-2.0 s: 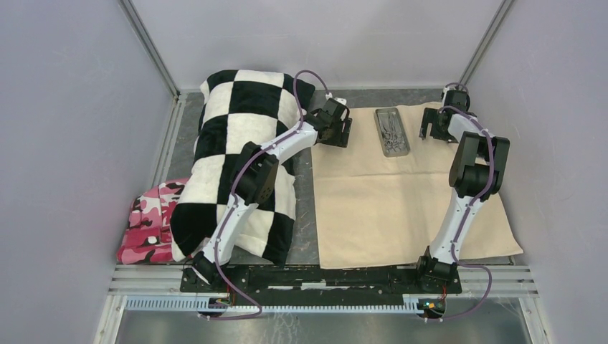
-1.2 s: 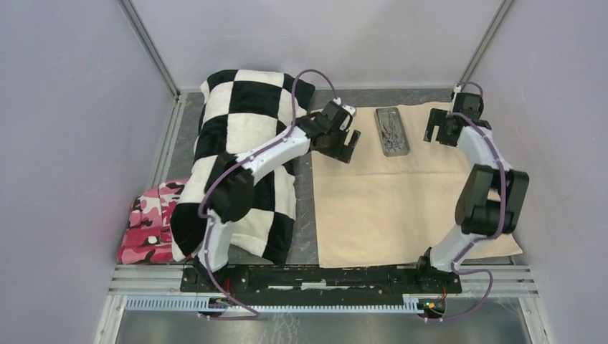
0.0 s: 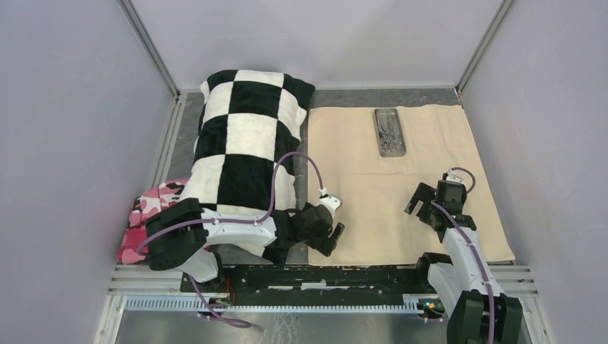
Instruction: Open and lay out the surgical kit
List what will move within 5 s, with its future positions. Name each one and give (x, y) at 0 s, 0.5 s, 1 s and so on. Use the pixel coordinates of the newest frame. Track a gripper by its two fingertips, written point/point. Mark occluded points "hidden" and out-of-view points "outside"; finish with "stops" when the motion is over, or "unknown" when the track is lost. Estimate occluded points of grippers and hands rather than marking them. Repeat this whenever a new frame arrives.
metal instrument tray: (389, 132) (389, 132) (389, 132) (389, 132) (388, 132) (388, 136) (402, 153) (409, 186) (418, 208) stops
steel tweezers: (389, 129) (389, 129) (389, 129) (389, 129) (388, 129) (388, 134) (402, 150) (410, 183) (419, 205) stops
steel tweezers: (388, 128) (388, 128) (388, 128) (388, 128) (386, 128) (386, 133) (400, 149) (408, 182) (417, 204) stops
robot's left gripper: (314, 231)/(334, 245) (334, 179)/(357, 197) (295, 138)/(323, 155) (288, 142)/(316, 158) (290, 143)/(317, 159) (291, 143)/(318, 160) (291, 143)/(318, 159) (292, 143)/(319, 161) (294, 145)/(320, 163) (300, 149)/(326, 166) (330, 126)/(352, 135)
robot's right gripper: (407, 207)/(431, 219) (396, 177)/(420, 181) (393, 123)/(411, 122) (395, 130)/(405, 129) (399, 130)/(399, 130) (400, 134)/(400, 134) (407, 146)/(407, 146) (417, 191)/(417, 191) (433, 212)/(433, 212) (428, 184)/(449, 194) (432, 110)/(453, 118)

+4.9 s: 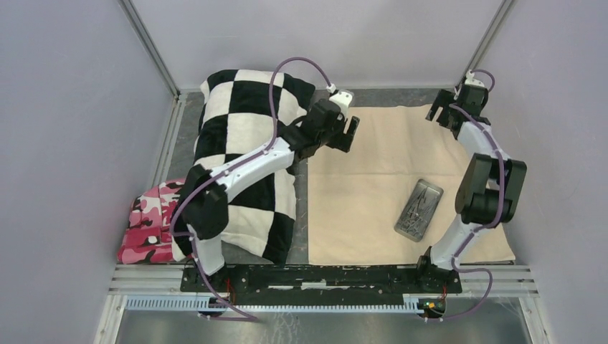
steel tweezers: (420, 206) (420, 206) (420, 206) (420, 206) (420, 206) (420, 206) (420, 206) (420, 206) (420, 206) (428, 209) (432, 211)
robot's left gripper: (329, 130)/(351, 139) (330, 118)/(348, 123) (317, 122)/(334, 124) (312, 122)/(333, 124) (339, 96)/(363, 101) (315, 134)/(337, 141) (331, 148)/(353, 160) (329, 147)/(352, 160) (328, 146)/(351, 159) (328, 146)/(352, 160) (332, 149)/(355, 164)
robot's right gripper: (432, 115)/(454, 123) (433, 102)/(452, 111) (438, 109)/(455, 118) (446, 102)/(464, 112) (403, 115)/(425, 119) (388, 186)/(412, 186) (416, 197)/(433, 201) (427, 201)/(441, 206) (431, 208)/(435, 209) (442, 213)/(442, 213) (447, 215)/(448, 215)

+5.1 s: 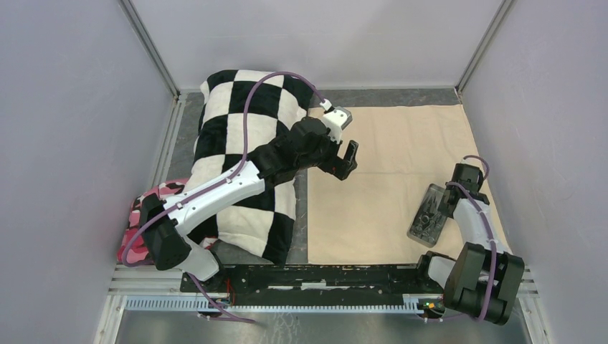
steel tweezers: (432, 211) (432, 211) (432, 211) (432, 211) (433, 210) (436, 208) (441, 203) (446, 187) (366, 194) (342, 217) (340, 219)
robot's left gripper: (332, 149)/(355, 165) (333, 150)/(356, 166) (335, 155)/(358, 174) (334, 154)/(357, 173) (333, 155)/(356, 174) (333, 155)/(356, 174) (333, 155)/(356, 174) (333, 155)/(356, 174) (304, 137)/(332, 149) (293, 131)/(323, 141) (294, 131)/(324, 141)
robot's right gripper: (446, 213)/(451, 215) (437, 195)/(442, 196) (434, 195)/(439, 197) (432, 193)/(437, 194) (432, 197)/(434, 197) (442, 194)/(442, 194) (452, 184)/(452, 184) (453, 168)/(453, 168) (355, 192)/(355, 192) (329, 212)/(329, 212) (328, 214)/(328, 214)

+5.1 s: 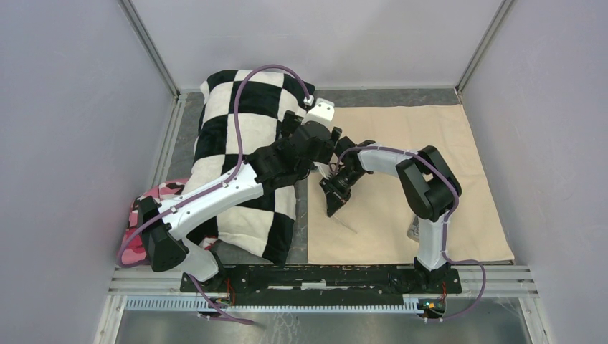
steel tweezers: hidden hidden hidden (429, 209) (429, 209) (429, 209) (428, 204) (426, 196) (407, 184) (391, 177) (391, 177)
robot's left gripper: (295, 132)/(324, 142) (295, 132)/(325, 142) (297, 132)/(326, 143) (298, 133)/(327, 144) (299, 133)/(329, 145) (300, 133)/(329, 145) (300, 134)/(329, 145) (303, 135)/(332, 147) (329, 146)/(354, 163) (327, 144)/(351, 158) (325, 145)/(350, 158)
robot's right gripper: (328, 213)/(328, 213) (334, 214)/(334, 214) (334, 212)/(336, 209) (374, 188)/(385, 183) (432, 198)/(437, 200) (427, 194)/(431, 196) (430, 196)/(430, 196) (438, 184)/(438, 184) (416, 160)/(416, 160) (396, 173)/(403, 174) (388, 178)/(397, 178)

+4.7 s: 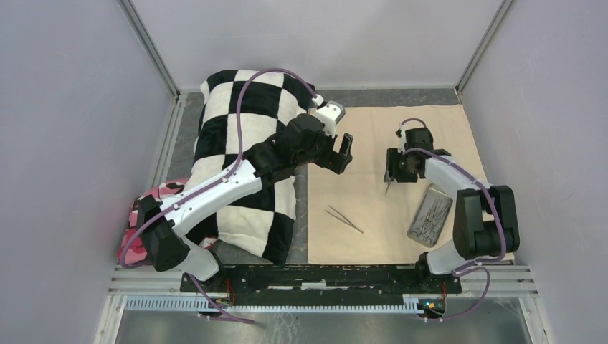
steel tweezers: (391, 177) (391, 177) (391, 176) (390, 176) (361, 176) (333, 186) (325, 200) (329, 206) (333, 211) stops
robot's left gripper: (327, 144)/(351, 158) (325, 145)/(350, 159) (325, 145)/(350, 159) (325, 145)/(350, 159) (323, 145)/(349, 158) (293, 130)/(323, 137) stops
robot's right gripper: (386, 179)/(398, 179) (391, 175)/(397, 176) (391, 172)/(393, 172) (390, 174)/(393, 174) (370, 170)/(370, 170) (328, 185)/(328, 185) (325, 203)/(325, 203) (328, 206)/(328, 206) (331, 212)/(331, 211) stops

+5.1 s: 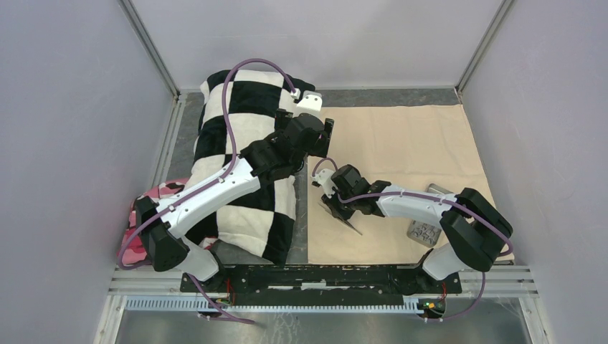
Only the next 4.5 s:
robot's right gripper: (333, 215)/(335, 213) (332, 216)/(335, 212) (378, 187)/(392, 183) (432, 201)/(440, 205) (424, 201)/(429, 204) (423, 200)/(426, 202) (435, 203)/(438, 204) (429, 203)/(434, 206) stops

